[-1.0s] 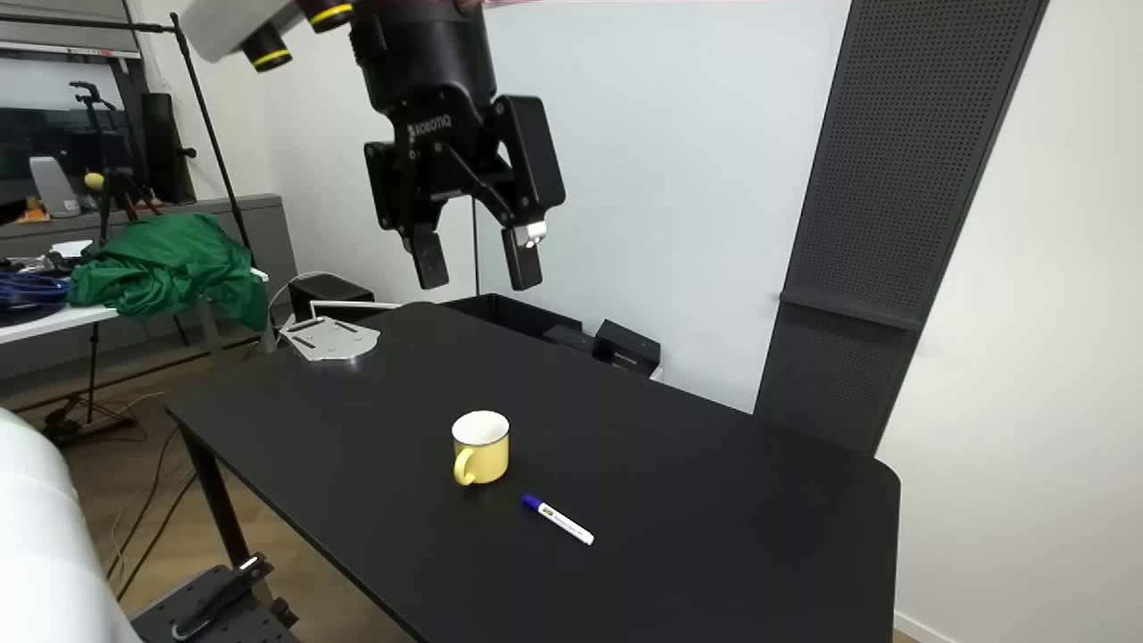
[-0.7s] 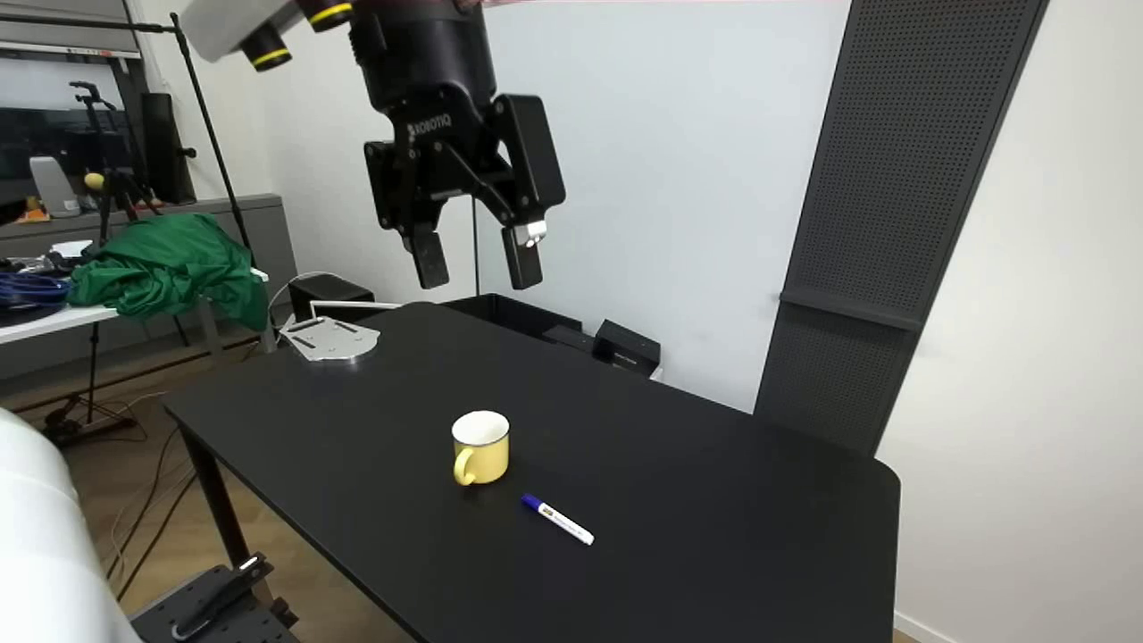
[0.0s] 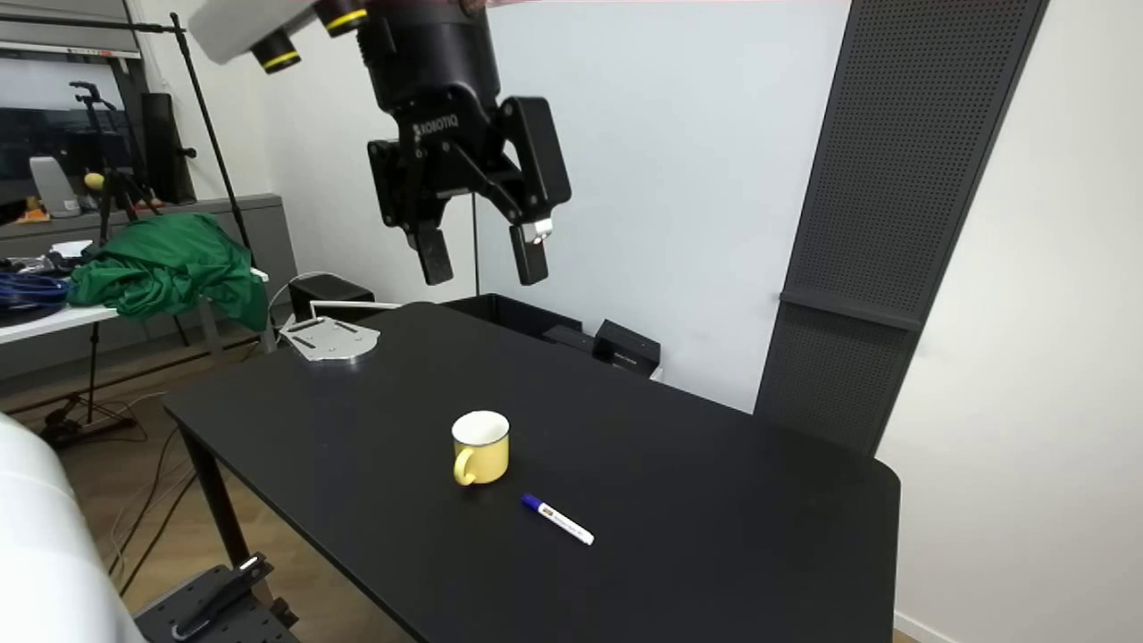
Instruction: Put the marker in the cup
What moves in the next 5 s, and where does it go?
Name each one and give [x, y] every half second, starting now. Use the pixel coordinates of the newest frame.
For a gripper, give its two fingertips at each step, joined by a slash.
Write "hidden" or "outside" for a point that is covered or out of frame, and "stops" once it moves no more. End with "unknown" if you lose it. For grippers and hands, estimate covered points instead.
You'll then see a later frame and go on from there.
gripper: [534, 277]/[447, 279] [600, 279]/[507, 286] [615, 313]/[536, 328] [598, 329]/[524, 348] [561, 379]/[504, 402] [566, 385]/[513, 411] [586, 410]/[542, 446] [576, 439]/[534, 475] [563, 481]/[518, 514] [580, 513]/[537, 547] [592, 505]/[554, 541]

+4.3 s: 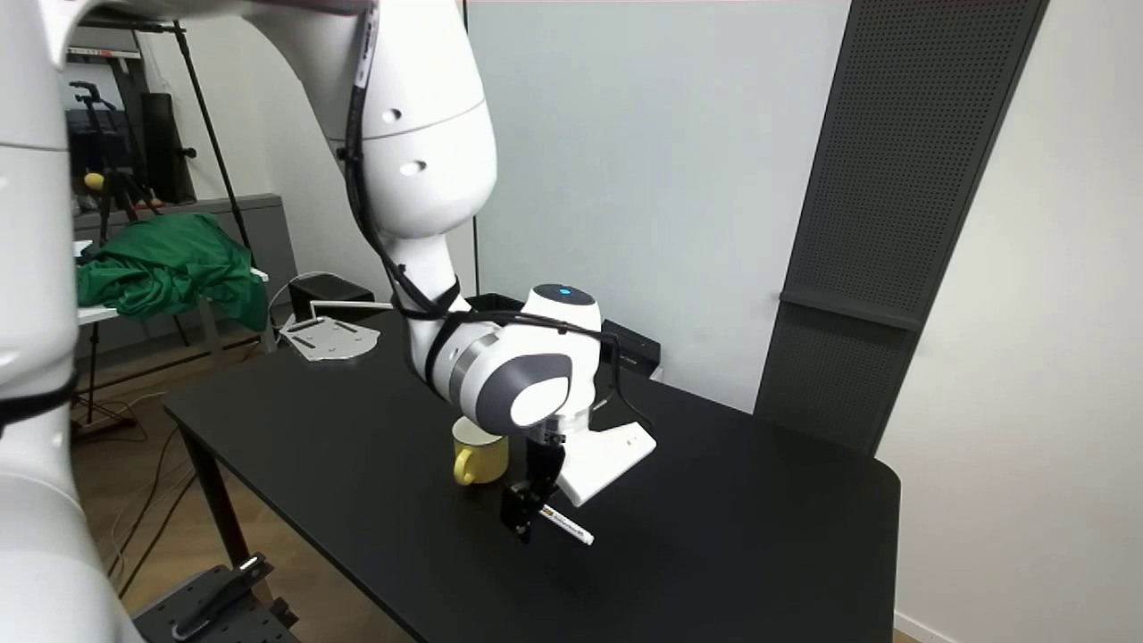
white marker with blue cap: [557, 520] [557, 520] [557, 520] [557, 520] [557, 514] [555, 469] [545, 425] [522, 410] [507, 415] stops
gripper: [571, 502]/[526, 535] [589, 510]/[549, 546] [588, 512]/[559, 540] [577, 525]/[569, 534] [577, 522]/[569, 529] [574, 480]/[566, 485] [569, 422]/[558, 425] [532, 410]/[521, 411] [521, 417]/[511, 418] stops

